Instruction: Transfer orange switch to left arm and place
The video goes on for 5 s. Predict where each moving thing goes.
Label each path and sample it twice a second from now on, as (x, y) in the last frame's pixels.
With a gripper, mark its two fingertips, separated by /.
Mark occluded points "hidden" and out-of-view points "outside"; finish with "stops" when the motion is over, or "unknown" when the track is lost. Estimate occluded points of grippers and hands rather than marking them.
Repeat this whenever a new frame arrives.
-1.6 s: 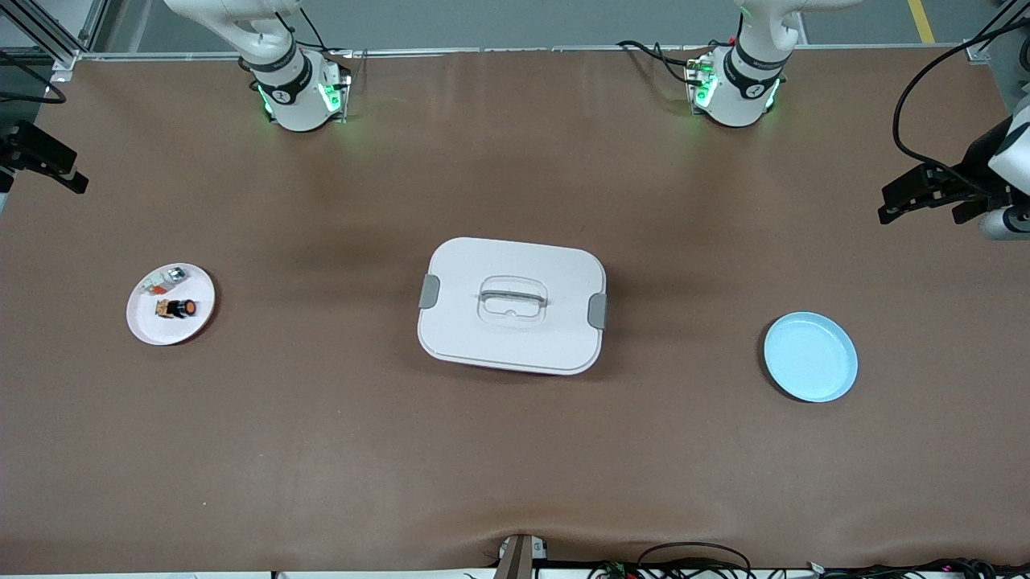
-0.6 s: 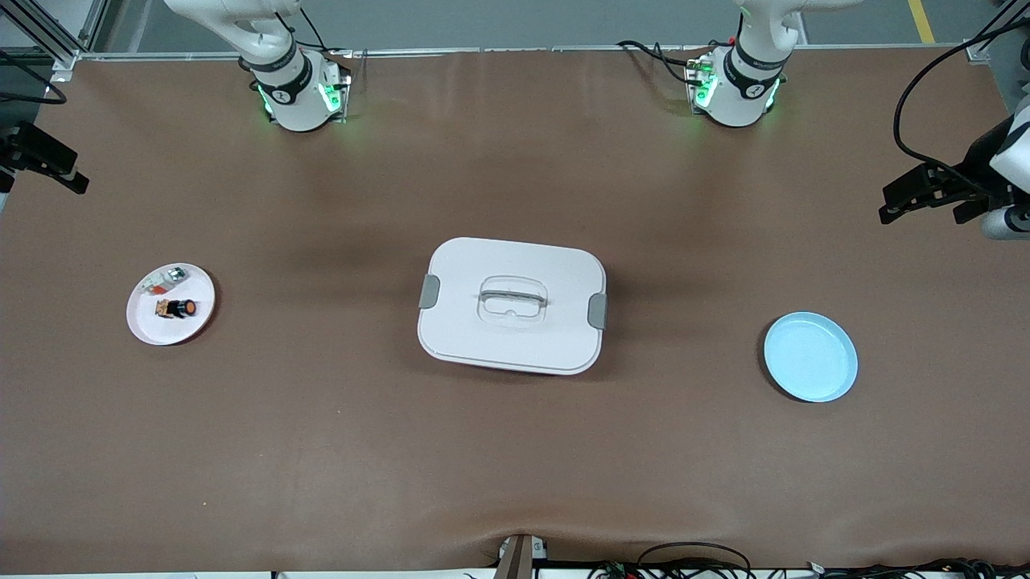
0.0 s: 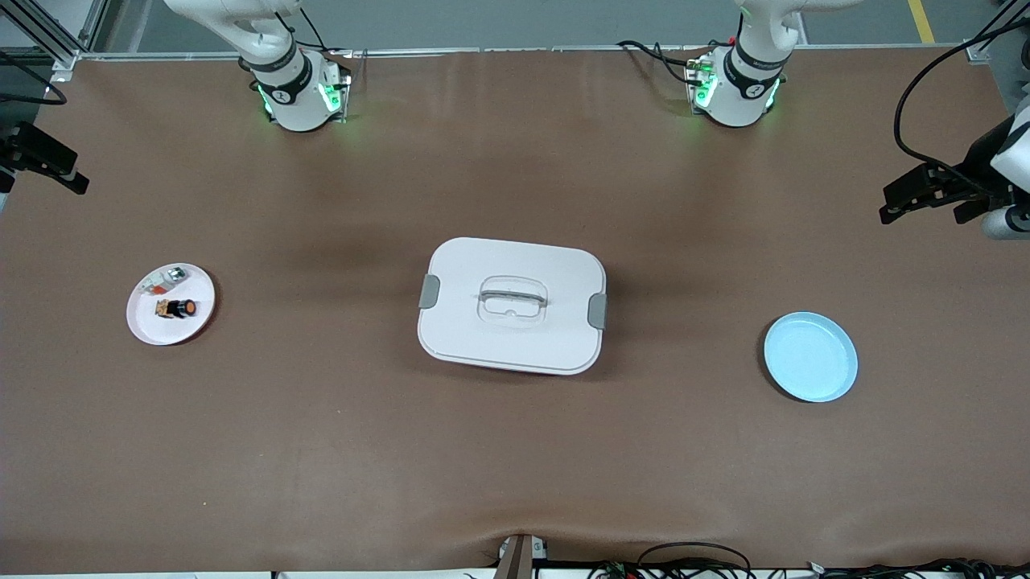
robot's right gripper: (13, 187)/(83, 188) (12, 187)/(81, 189) (12, 187)/(81, 189) (39, 211)/(104, 213) (67, 268)/(123, 274) (61, 299)/(113, 296) (111, 314)/(158, 310) (129, 317)/(173, 313) (132, 310)/(174, 308) (144, 306)/(184, 303) (151, 307)/(191, 304)

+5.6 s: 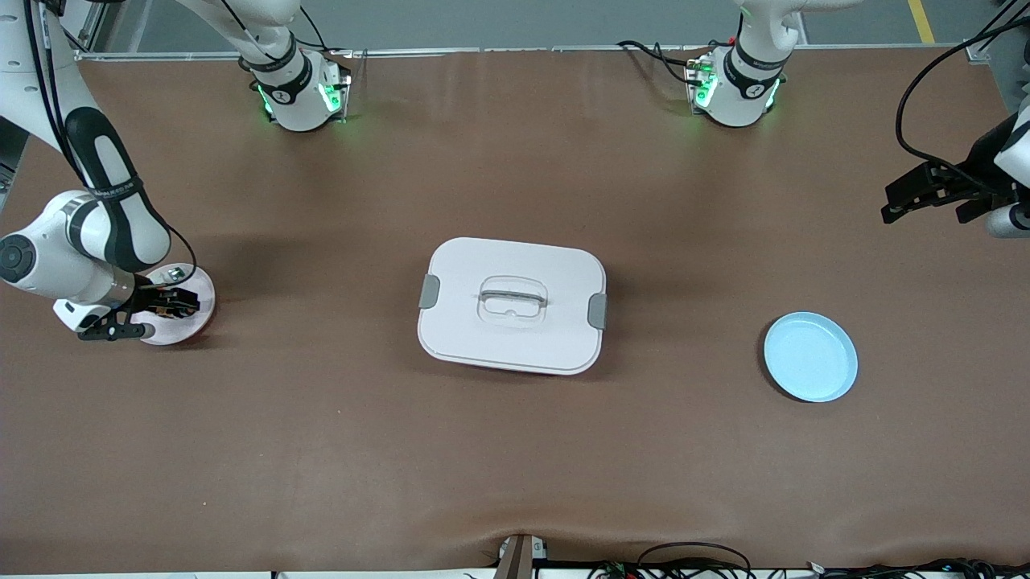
orange and black switch: (175, 307) (175, 307) (175, 307) (175, 305) (195, 299) (216, 292) (289, 278) (387, 255) (458, 236) (500, 244) (515, 266)
robot's left gripper: (887, 218)/(955, 217) (887, 218)/(956, 217) (877, 215)/(943, 217) (848, 205)/(906, 213) (814, 190)/(862, 207) (761, 186)/(805, 210) (700, 208)/(737, 231) (627, 236)/(665, 256) (564, 252)/(605, 269) (533, 266)/(576, 281) (512, 268)/(556, 283)
robot's right gripper: (156, 308)/(194, 306) (161, 309)/(191, 307) (161, 309)/(191, 307) (151, 313)/(181, 311) (153, 311)/(182, 310) (181, 294)/(212, 298) (276, 267)/(305, 282) (385, 232)/(411, 258) (465, 222)/(481, 259) (503, 222)/(512, 265) (523, 254)/(525, 300)

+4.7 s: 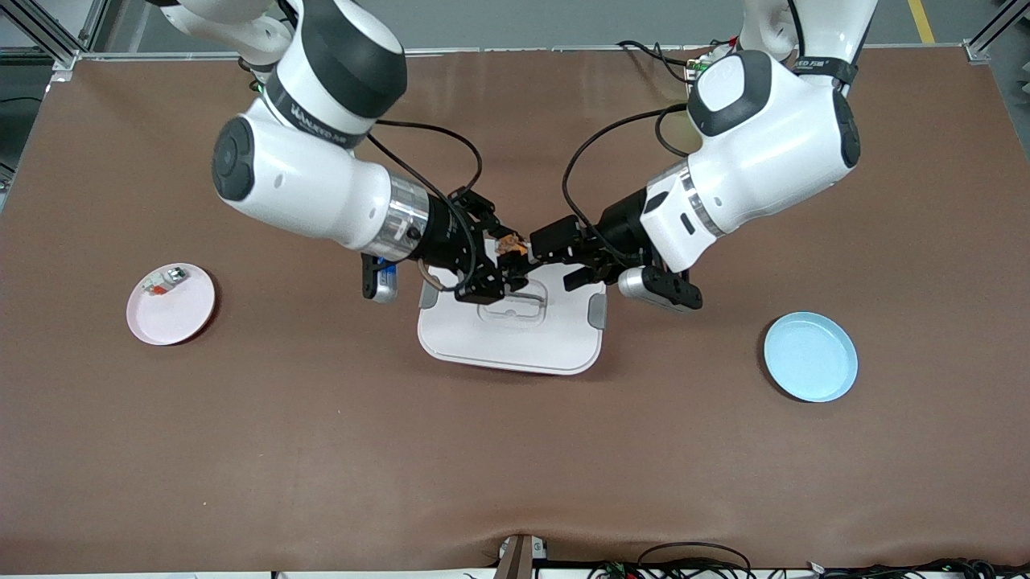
orange and black switch: (512, 256) (518, 275) (518, 280) (518, 279) (520, 278) (532, 277) (545, 276) (597, 260) (684, 232) (771, 204) (827, 197)
robot's left gripper: (520, 267)/(564, 283) (512, 270)/(556, 286) (509, 278)/(553, 295) (507, 280)/(527, 289) (504, 282)/(521, 289) (502, 284)/(519, 291) (515, 281)/(531, 288) (580, 249)/(599, 258) (678, 223)/(699, 230) (763, 193)/(787, 197) (815, 201)/(838, 201)
robot's right gripper: (515, 239)/(521, 284) (526, 256)/(527, 302) (526, 254)/(526, 302) (527, 256)/(527, 303) (524, 257)/(524, 305) (517, 248)/(517, 314) (458, 255)/(463, 321) (279, 259)/(299, 315) (173, 264)/(210, 297) (97, 278)/(151, 286) (82, 288)/(140, 289)

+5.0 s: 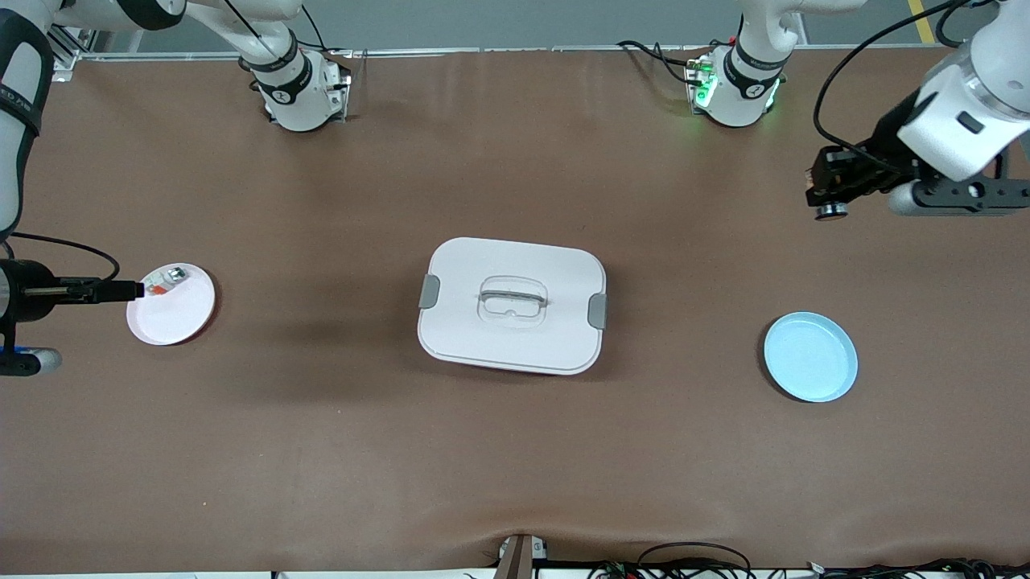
orange and black switch: (824, 196) (858, 202) (879, 227) (887, 264) (860, 299) (840, 329) (835, 344) (830, 350) (822, 354) stops
robot's left gripper: (810, 200)/(833, 200) (851, 215)/(869, 206) (876, 242)/(886, 225) (887, 281)/(892, 262) (864, 313)/(866, 295) (843, 344)/(845, 327) (838, 356)/(840, 340) (836, 363)/(838, 348) (824, 366)/(826, 351) stops
robot's right gripper: (82, 288)/(140, 289) (80, 287)/(138, 289) (66, 286)/(126, 290) (25, 269)/(90, 274) (28, 262)/(95, 265) (12, 250)/(83, 252) (12, 243)/(83, 244) (22, 229)/(94, 230) (19, 230)/(92, 231) (28, 213)/(98, 214) (36, 204)/(104, 205)

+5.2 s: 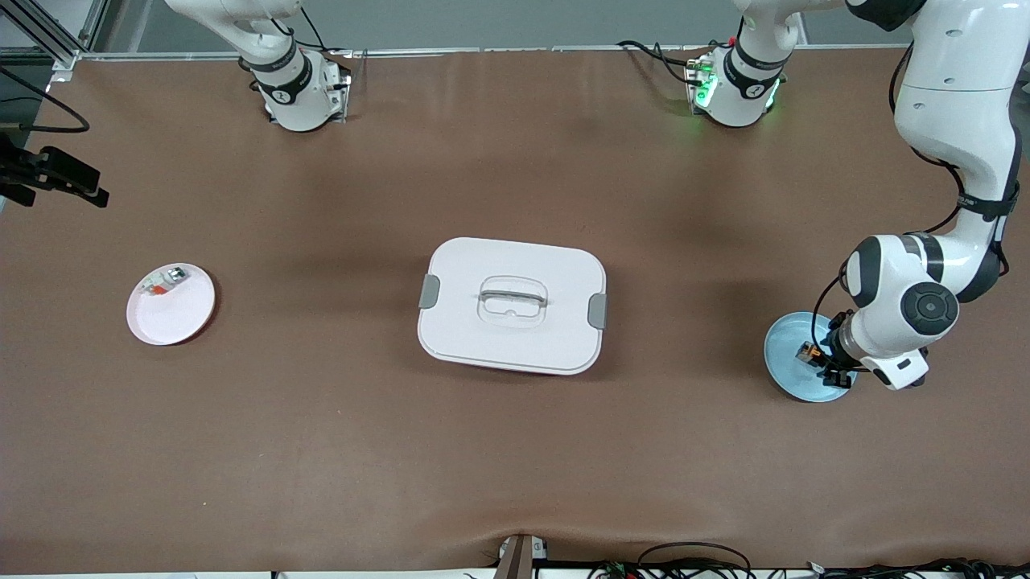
robot's left gripper: (823, 375)/(825, 346) (835, 390)/(836, 347) (843, 393)/(856, 353) (817, 383)/(853, 361) (804, 376)/(848, 368) (805, 373)/(848, 366) (831, 367)/(879, 359) (878, 330)/(934, 322) (908, 285)/(969, 275) (912, 278)/(974, 269) (892, 278)/(955, 271)

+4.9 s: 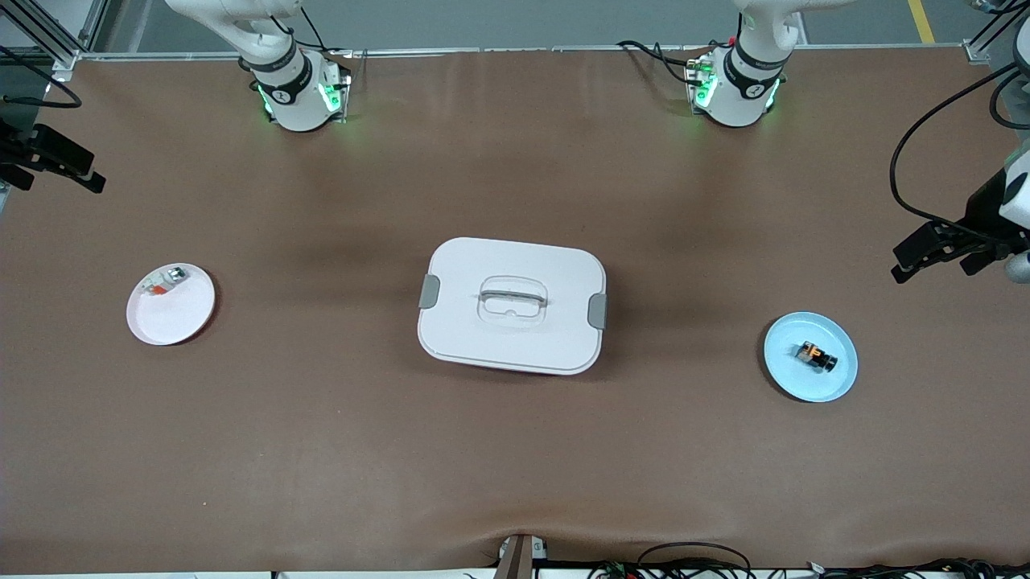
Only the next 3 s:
robot's left gripper: (898, 278)/(961, 271) (889, 278)/(952, 271) (889, 278)/(953, 272) (921, 247)/(989, 240) (910, 232)/(979, 226) stops

